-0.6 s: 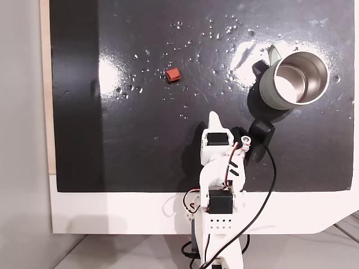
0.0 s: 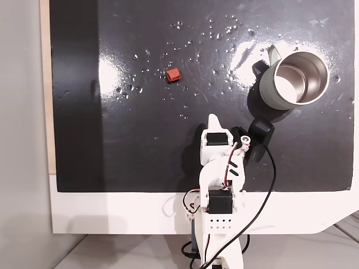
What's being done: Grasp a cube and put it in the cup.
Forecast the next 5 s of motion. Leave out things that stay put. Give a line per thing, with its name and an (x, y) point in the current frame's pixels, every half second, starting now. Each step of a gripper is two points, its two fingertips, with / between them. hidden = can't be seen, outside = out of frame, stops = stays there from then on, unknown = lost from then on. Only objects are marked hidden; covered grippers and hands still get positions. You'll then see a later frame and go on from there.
white robot gripper: (212, 114)/(214, 117) (205, 101)/(207, 103) (198, 88)/(201, 90) (191, 78)/(195, 79) (184, 78)/(192, 77) (177, 77)/(189, 75) (171, 74)/(187, 70) (169, 75)/(187, 71) (168, 75)/(186, 71) (167, 76)/(184, 72) (167, 76)/(181, 73)

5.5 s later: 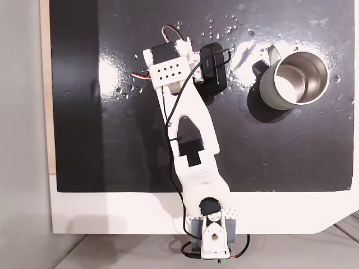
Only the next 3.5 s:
small red cube: hidden hidden hidden hidden (278, 45) (287, 48) (303, 54) (319, 60)
white robot gripper: (167, 76)/(179, 73) (166, 68)/(178, 64) (166, 53)/(180, 50) (182, 42)/(197, 40) (237, 41)/(251, 44) (281, 46)/(295, 52) (298, 51)/(310, 58) (314, 56)/(326, 64)

